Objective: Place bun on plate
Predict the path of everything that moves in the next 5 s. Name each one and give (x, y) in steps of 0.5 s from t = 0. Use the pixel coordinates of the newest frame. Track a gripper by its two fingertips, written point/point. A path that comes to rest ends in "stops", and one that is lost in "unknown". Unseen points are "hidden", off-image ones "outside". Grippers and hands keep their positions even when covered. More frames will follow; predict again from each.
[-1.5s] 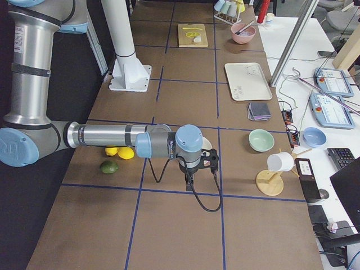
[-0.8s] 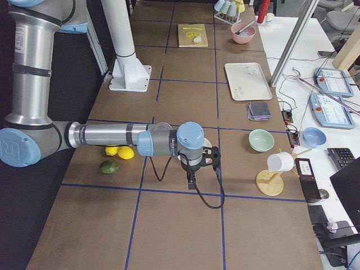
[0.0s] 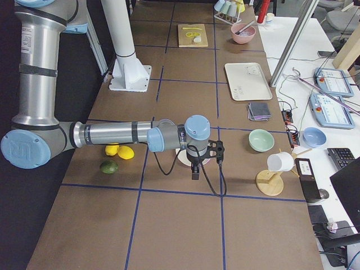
round cream plate: (194, 150) (194, 150) (194, 150) (194, 150) (194, 150) (194, 150) (201, 134) (209, 114) (211, 98) (205, 79) (201, 78)
robot's right gripper: (196, 156)/(195, 174) (198, 154)/(197, 170) (198, 160)/(197, 176) (197, 159)/(195, 174) (195, 159)/(194, 173) (195, 163)/(194, 168) (196, 154)/(196, 155) (204, 127)/(204, 128) (205, 102)/(205, 103) (198, 85)/(198, 85) (194, 85)/(194, 86)

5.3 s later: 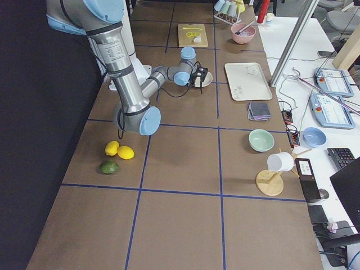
small white bun: (197, 39) (197, 39) (197, 39) (197, 39) (197, 39) (197, 39) (197, 39) (197, 39) (198, 39) (199, 39) (199, 51)
robot's left gripper: outside outside outside/(204, 3) (200, 9)/(199, 14) (195, 25)/(196, 30) (196, 34)/(197, 40) (195, 37)/(196, 43) (195, 39)/(196, 42) (196, 39)/(196, 40) (197, 37)/(198, 38) (196, 50)/(197, 52)
robot's right gripper: (193, 86)/(193, 86) (195, 82)/(192, 90) (199, 79)/(195, 89) (205, 81)/(202, 91) (212, 83)/(211, 94) (211, 89)/(211, 101) (211, 100)/(212, 113) (211, 104)/(213, 117) (212, 106)/(214, 119) (210, 124)/(214, 138) (202, 157)/(207, 176)

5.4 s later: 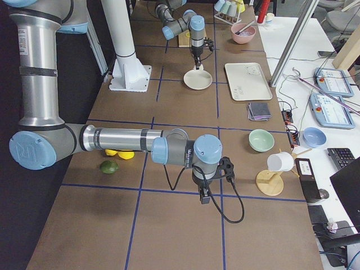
small white bun: (198, 68) (198, 77) (198, 78) stops
robot's left gripper: (196, 67)/(197, 69) (196, 76)/(197, 78) (196, 77)/(197, 80) (196, 75)/(197, 81) (199, 65)/(201, 73) (201, 39)/(201, 47) (205, 17)/(203, 25) outside/(203, 4) outside/(201, 0) stops
robot's right gripper: (198, 177)/(202, 198) (198, 181)/(203, 202) (199, 181)/(203, 202) (199, 181)/(203, 202) (199, 181)/(203, 202) (202, 176)/(204, 196) (207, 171)/(208, 191) stops

